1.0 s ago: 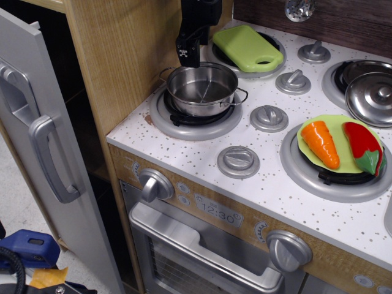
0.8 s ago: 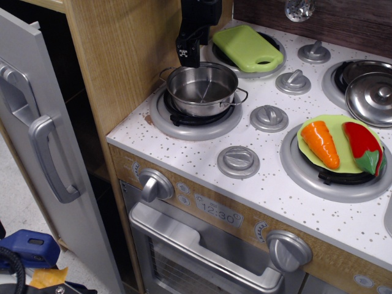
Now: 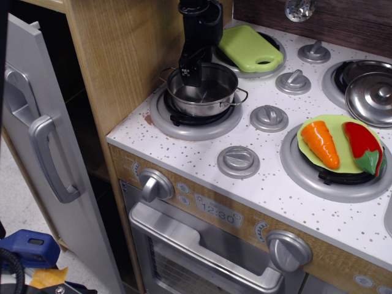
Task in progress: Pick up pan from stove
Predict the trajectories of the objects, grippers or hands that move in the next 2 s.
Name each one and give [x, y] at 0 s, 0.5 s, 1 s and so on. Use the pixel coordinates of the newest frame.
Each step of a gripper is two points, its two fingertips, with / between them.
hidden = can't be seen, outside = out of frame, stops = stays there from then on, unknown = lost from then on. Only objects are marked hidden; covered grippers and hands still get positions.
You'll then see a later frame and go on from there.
small steel pan: [203, 89] [189, 89] [185, 88] [194, 80] [203, 71]
black robot gripper: [192, 85]/[205, 62] [193, 77]/[200, 68] [192, 74]/[197, 68] [199, 63]/[202, 57] [206, 51]/[208, 46]

